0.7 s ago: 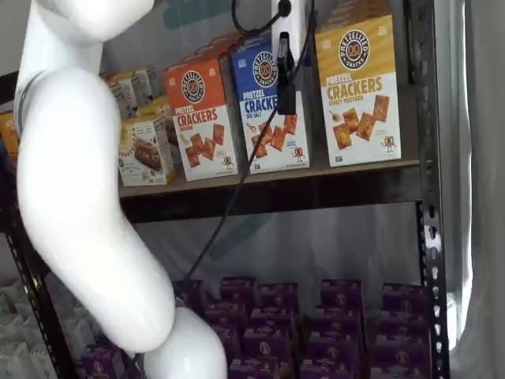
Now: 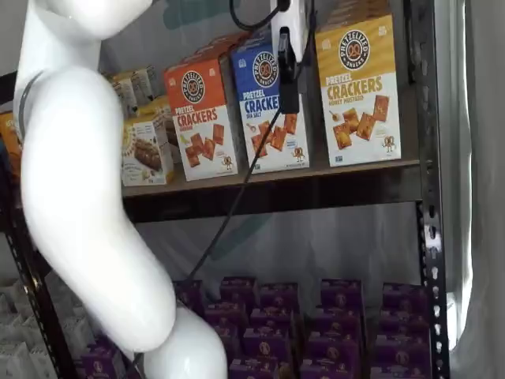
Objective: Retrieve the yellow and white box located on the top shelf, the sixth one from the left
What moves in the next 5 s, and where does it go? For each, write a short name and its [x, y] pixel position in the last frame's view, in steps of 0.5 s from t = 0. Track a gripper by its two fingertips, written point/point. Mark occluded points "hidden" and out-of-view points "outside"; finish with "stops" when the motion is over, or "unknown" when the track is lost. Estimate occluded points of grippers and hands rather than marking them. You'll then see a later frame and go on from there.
gripper: [290, 110]/[299, 92] [288, 79]/[297, 64] [280, 69]/[291, 44] [281, 59]/[292, 30] [296, 52]/[305, 21] [305, 48]/[314, 16] [318, 53]/[325, 22] [326, 59]/[331, 32] [330, 58]/[334, 34] [333, 57]/[336, 35] [333, 59]/[336, 39]

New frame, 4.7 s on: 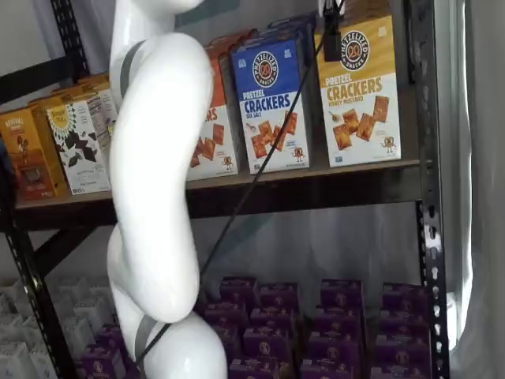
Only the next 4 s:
yellow and white pretzel crackers box: [359, 92] [359, 92] [360, 92] [360, 92] [361, 94] [353, 100] [342, 109] [329, 120] [312, 135]
gripper: [333, 58]/[337, 36] [333, 58]/[336, 41] [334, 58]/[337, 41] [335, 56]/[337, 41] [336, 56]/[338, 42] [327, 61]/[330, 46] [315, 67]/[319, 51] [300, 78]/[305, 62] [282, 95]/[289, 79]

